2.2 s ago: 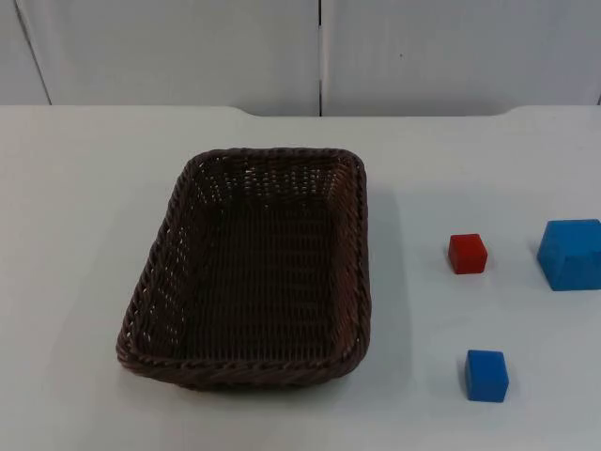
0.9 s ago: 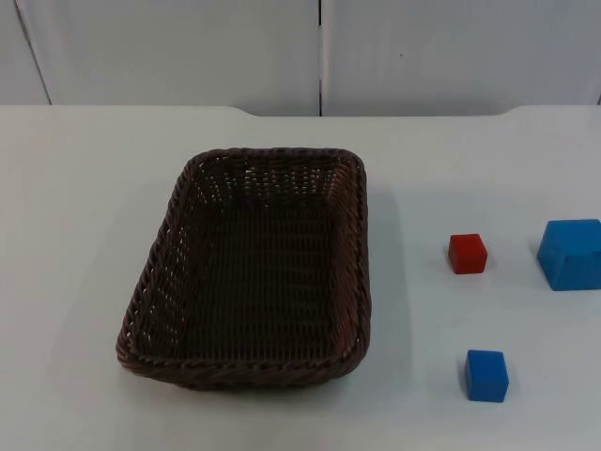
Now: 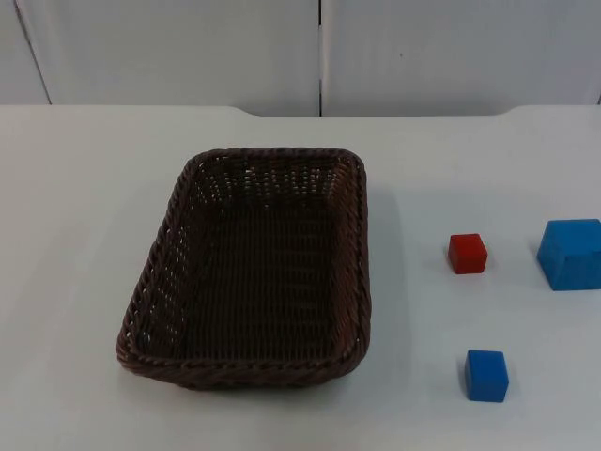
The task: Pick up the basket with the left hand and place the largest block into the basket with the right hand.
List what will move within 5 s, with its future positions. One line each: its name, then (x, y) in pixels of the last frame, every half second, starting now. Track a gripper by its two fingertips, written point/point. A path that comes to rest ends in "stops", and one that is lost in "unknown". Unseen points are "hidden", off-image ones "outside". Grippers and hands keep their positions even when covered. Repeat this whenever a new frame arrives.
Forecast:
dark brown wicker basket: (254, 270) (254, 270) (254, 270) (254, 270) (254, 270) (254, 270) (254, 270) (254, 259) (254, 232) (255, 206) (258, 177)
left gripper: outside outside (44, 122)/(156, 115) (72, 161)/(178, 156) (107, 210)/(207, 207) (120, 230)/(215, 226) (132, 250)/(224, 246) (144, 248)/(224, 245) (155, 214)/(211, 213) (165, 180)/(198, 181) (171, 145)/(191, 147)

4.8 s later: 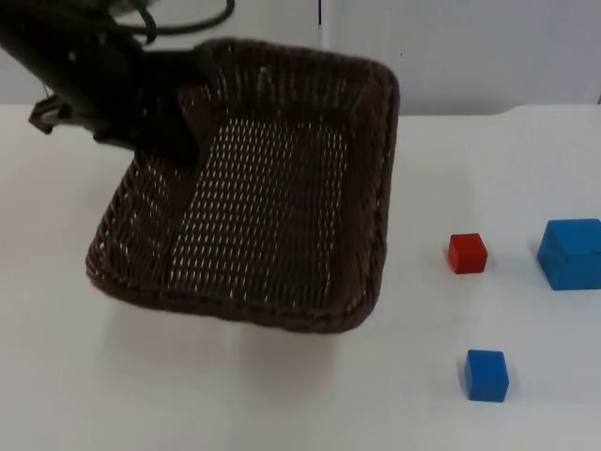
dark brown wicker basket: (255, 190) (261, 157) (244, 184) (236, 198) (228, 212) (224, 221) (224, 221) (223, 221) (220, 222) (217, 223) (215, 223)
left gripper: (172, 160)/(191, 162) (169, 124)/(191, 124) (146, 151)/(168, 154) (138, 165)/(161, 168) (131, 178)/(154, 182) (127, 186)/(150, 191) stops
right gripper: outside outside outside outside outside outside outside outside outside (568, 210)/(589, 190) (548, 246)/(561, 218)

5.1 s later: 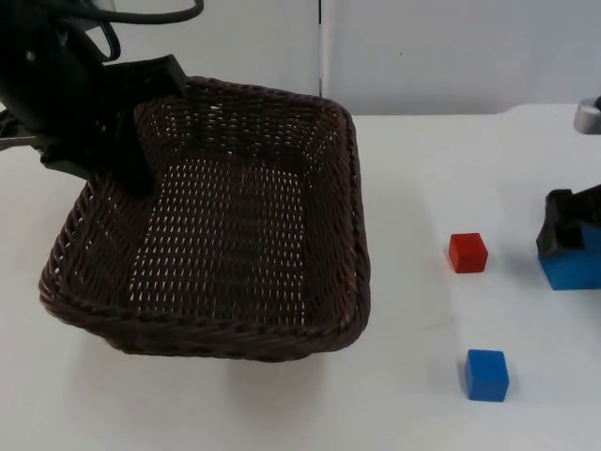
large blue cube: (575, 255) (578, 255) (586, 250) hidden hidden hidden hidden (592, 45) (481, 47) (424, 102) (374, 128)
right gripper: (544, 253)/(556, 224) (547, 260)/(554, 232) (561, 255)/(564, 229) outside outside outside outside (563, 53)/(597, 47) (445, 53)/(479, 47) (393, 122)/(432, 105) (342, 147)/(380, 126)

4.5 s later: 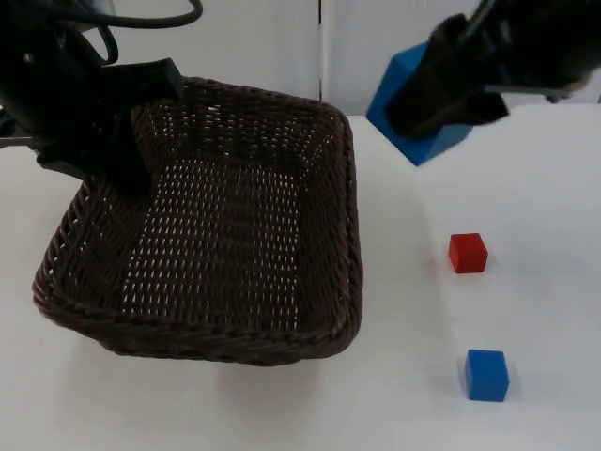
dark brown wicker basket: (209, 225) (209, 225) (209, 225) (209, 225) (209, 227) (209, 229) (211, 226) (215, 222) (234, 220) (275, 222) (285, 276)
large blue cube: (424, 102) (374, 128) (323, 153) (272, 179) (274, 182) (276, 186) (278, 184) (280, 179) (294, 176) (328, 175) (332, 232)
left gripper: (120, 190)/(145, 194) (120, 190)/(145, 194) (120, 190)/(145, 194) (120, 190)/(145, 194) (121, 191)/(145, 194) (121, 192)/(145, 194) (123, 189)/(146, 192) (125, 187)/(149, 190) (144, 189)/(166, 191) (186, 199)/(207, 198) (205, 260)/(224, 258)
right gripper: (393, 122)/(432, 105) (342, 147)/(380, 126) (291, 172)/(328, 147) (240, 196)/(276, 167) (257, 122)/(294, 93) (274, 48)/(311, 19) (313, 39)/(349, 16) (358, 48)/(392, 29) (385, 53)/(418, 38) (385, 53)/(418, 38) (393, 72)/(425, 56)

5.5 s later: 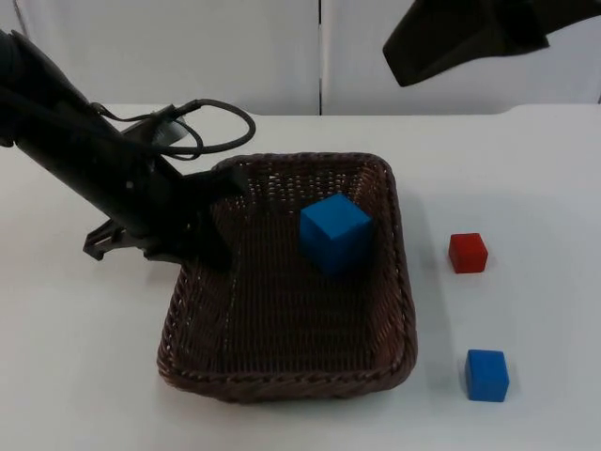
left gripper: (208, 267)/(227, 266) (184, 277)/(259, 254) (167, 226)/(257, 199) (115, 153)/(217, 135) (74, 135)/(188, 121) outside outside outside outside outside outside
right gripper: (393, 71)/(424, 55) (387, 65)/(420, 49) (398, 39)/(427, 29) (416, 3)/(439, 0) outside outside outside outside outside outside outside

